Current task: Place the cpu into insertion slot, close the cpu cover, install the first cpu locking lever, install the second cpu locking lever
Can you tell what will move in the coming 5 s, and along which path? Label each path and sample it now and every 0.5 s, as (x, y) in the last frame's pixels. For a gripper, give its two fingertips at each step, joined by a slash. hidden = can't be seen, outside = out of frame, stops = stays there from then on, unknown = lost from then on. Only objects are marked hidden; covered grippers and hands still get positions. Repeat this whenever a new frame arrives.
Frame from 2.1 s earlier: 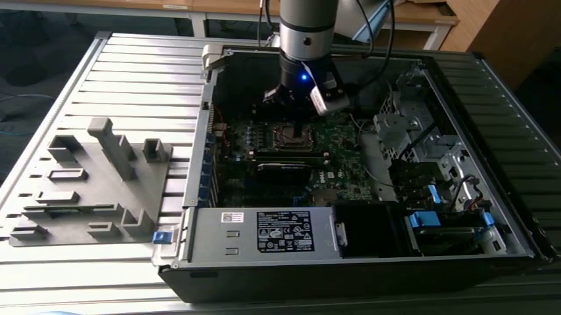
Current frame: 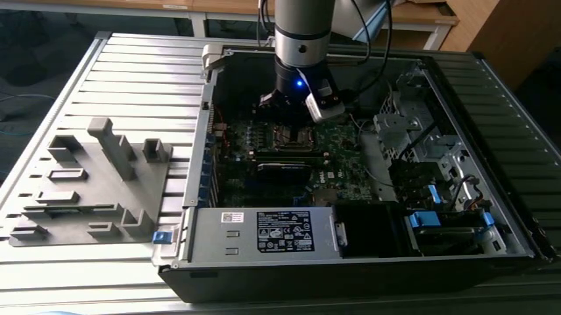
gripper: (296, 136)/(296, 136) (296, 136)/(296, 136) (295, 136)/(295, 136) (293, 137)/(293, 137) (291, 138)/(290, 138) (290, 139)/(290, 139) (289, 141)/(289, 141) (288, 141)/(288, 141) (287, 142)/(287, 142) (284, 143)/(284, 143) (279, 144)/(279, 144)

